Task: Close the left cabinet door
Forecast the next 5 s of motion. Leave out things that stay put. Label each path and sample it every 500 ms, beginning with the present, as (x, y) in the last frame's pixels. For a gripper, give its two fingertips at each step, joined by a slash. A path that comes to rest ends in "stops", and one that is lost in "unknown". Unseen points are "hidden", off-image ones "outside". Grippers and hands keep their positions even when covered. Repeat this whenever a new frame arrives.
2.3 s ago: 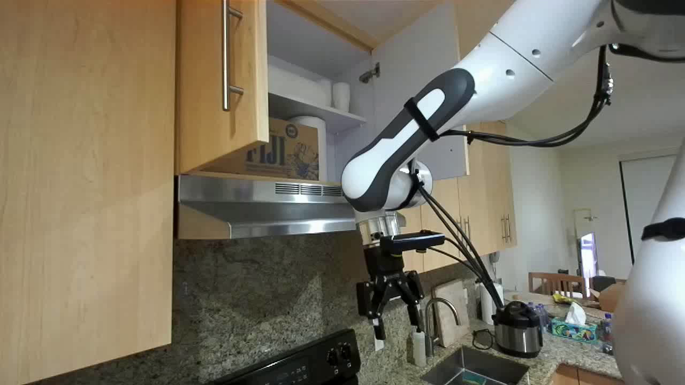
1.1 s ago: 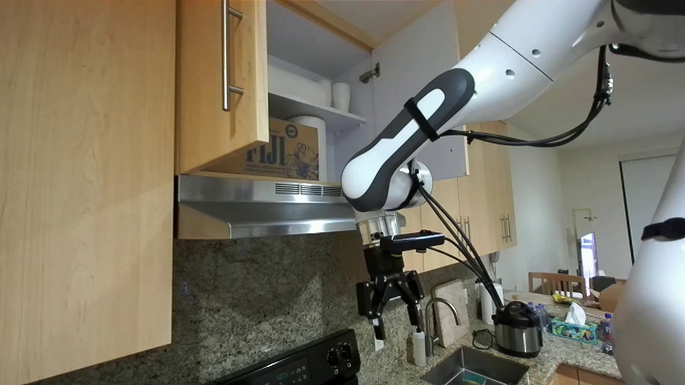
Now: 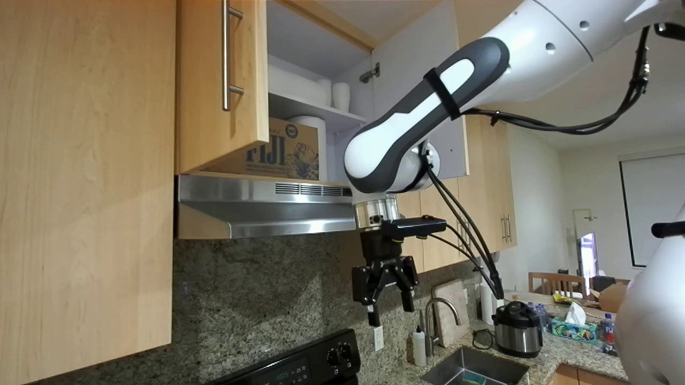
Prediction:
gripper: (408, 312)/(376, 325) (410, 282)/(378, 293) (415, 250)/(384, 257) (415, 217)/(386, 221) (401, 189)/(384, 191) (401, 184)/(385, 186) (374, 151)/(353, 155) (347, 95)/(320, 93) (310, 57)/(271, 48) (291, 54)/(248, 46) (290, 58)/(249, 50)

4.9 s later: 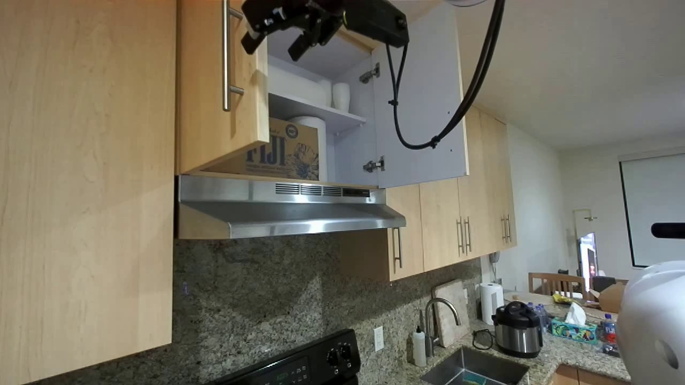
wooden cabinet door with metal handle: (222, 78) (222, 78) (226, 79) (231, 79) (237, 80) (243, 81) (246, 82) (246, 82) (250, 83) stops
gripper: (291, 56)/(248, 48) (292, 69)/(252, 61) (295, 79)/(257, 71) (302, 76)/(265, 67) (316, 84)/(282, 75) (333, 84)/(301, 75) (340, 83)/(308, 74) (340, 83)/(308, 73) (345, 87)/(313, 78) (353, 89)/(321, 80) (360, 94)/(329, 84)

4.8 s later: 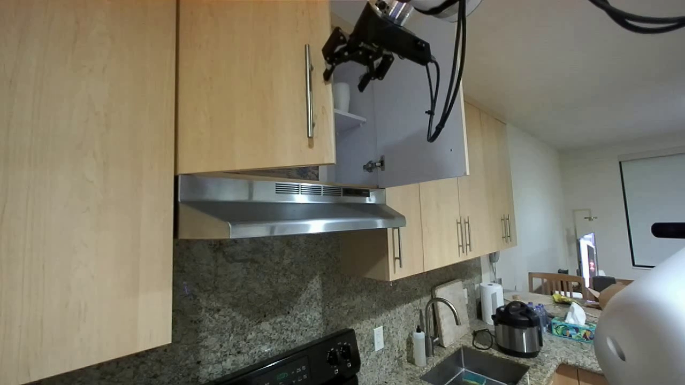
gripper: (359, 90)/(327, 79) (361, 103)/(330, 94) (360, 108)/(329, 100) (361, 107)/(331, 98) (358, 114)/(329, 105) (353, 127)/(325, 121) (361, 124)/(332, 118) (363, 122)/(335, 116) (366, 106)/(337, 98) (374, 112)/(344, 104) (398, 143)/(369, 140)

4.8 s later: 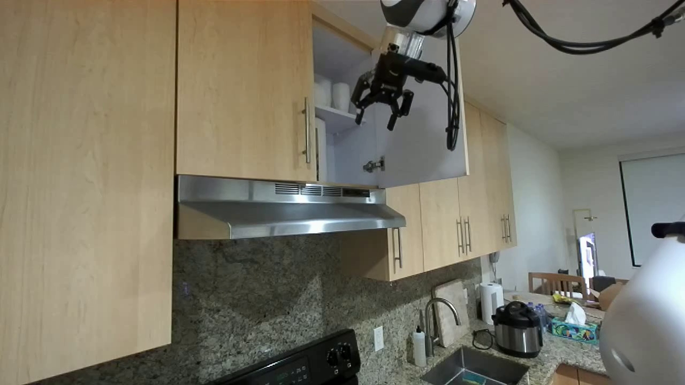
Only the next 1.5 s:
gripper: (389, 129)/(359, 124) (409, 164)/(380, 163) (418, 194)/(394, 194) (421, 215)/(400, 218)

